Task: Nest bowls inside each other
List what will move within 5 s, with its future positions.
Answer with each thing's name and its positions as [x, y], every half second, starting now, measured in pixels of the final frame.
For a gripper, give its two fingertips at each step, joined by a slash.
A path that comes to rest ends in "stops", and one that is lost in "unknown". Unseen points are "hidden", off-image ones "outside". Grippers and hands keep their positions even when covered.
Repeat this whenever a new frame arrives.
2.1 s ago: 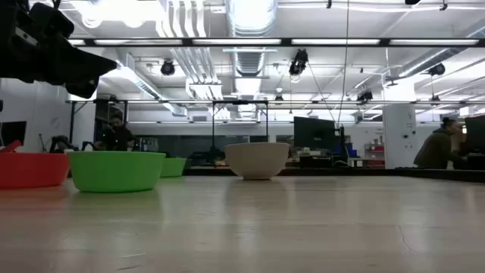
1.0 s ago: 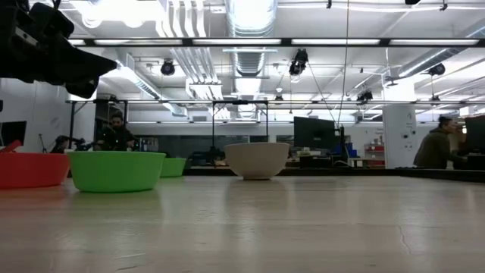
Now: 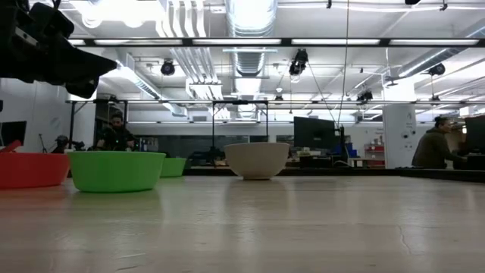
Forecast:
robot's left gripper: [114, 76]/[113, 75] [114, 76]/[113, 75] [114, 76]/[113, 75] [114, 76]/[113, 75] [114, 76]/[113, 75] [114, 77]/[113, 76] [116, 79]/[116, 78] [118, 71]/[117, 70] [128, 59]/[128, 58] [138, 42]/[138, 41] [148, 57]/[148, 56]

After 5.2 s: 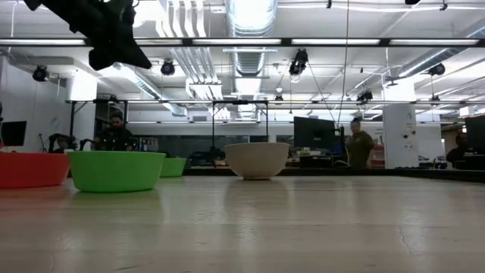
robot's left gripper: [149, 65]/[150, 65] [151, 77]/[151, 77] [157, 98]/[158, 97] [172, 108]/[173, 108] [173, 126]/[174, 126] [172, 132]/[175, 130] [169, 140]/[177, 136] [167, 150]/[177, 146] [172, 159]/[181, 155] [172, 165]/[179, 162] [171, 172]/[178, 169]

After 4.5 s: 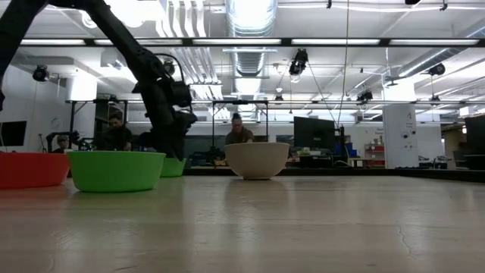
small green bowl: [167, 167] [167, 167] [167, 167] [169, 164] [174, 158] [177, 144] [180, 125] [193, 108] [205, 95] [212, 89] [225, 94]
robot's left gripper: [172, 165]/[179, 162] [171, 172]/[178, 169] [174, 170]/[175, 169] [176, 167]/[177, 167] [184, 152]/[185, 152] [188, 136]/[188, 136] [190, 117]/[191, 117] [201, 102]/[201, 102] [212, 87]/[212, 87] [218, 82]/[218, 82] [229, 87]/[229, 87]

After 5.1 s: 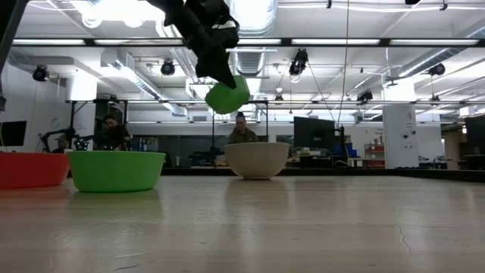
small green bowl: [228, 95] [236, 105] [240, 116] [238, 116] [236, 115] [234, 114] [239, 119] [244, 123] [245, 125] [247, 127] [249, 132]
robot's left gripper: [232, 87]/[232, 87] [239, 97]/[239, 97] [244, 105]/[244, 105] [249, 108]/[249, 107] [239, 101]/[239, 100] [238, 104]/[238, 103] [245, 110]/[245, 110] [248, 114]/[248, 114] [244, 124]/[244, 124] [247, 121]/[247, 121] [252, 115]/[252, 115]

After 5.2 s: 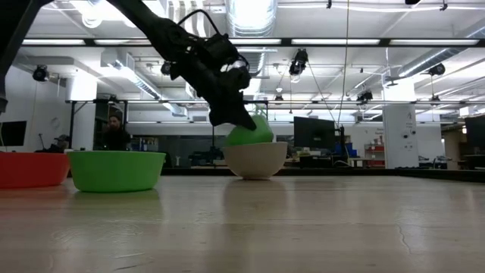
robot's left gripper: [252, 126]/[252, 126] [254, 131]/[254, 130] [253, 132]/[254, 129] [248, 132]/[249, 129] [235, 137]/[238, 134] [221, 133]/[225, 130] [214, 136]/[223, 131] [214, 144]/[223, 138] [218, 151]/[227, 144] [222, 155]/[229, 150] [224, 152]/[225, 152]

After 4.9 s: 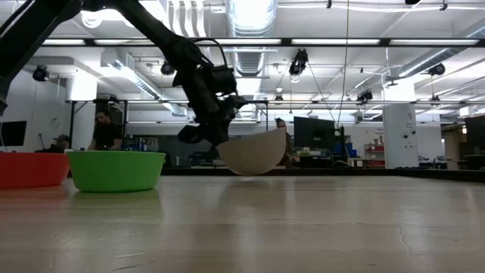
beige bowl: [252, 153] [246, 157] [242, 152] [239, 146] [242, 139] [221, 134] [202, 141] [184, 149] [178, 156] [179, 159] [180, 159]
robot's left gripper: [225, 152]/[226, 151] [218, 154]/[219, 154] [216, 146]/[217, 145] [213, 142]/[213, 142] [217, 136]/[217, 136] [195, 132]/[195, 132] [170, 139]/[170, 138] [152, 143]/[153, 143] [148, 146]/[148, 146] [146, 153]/[147, 153] [142, 154]/[150, 151]

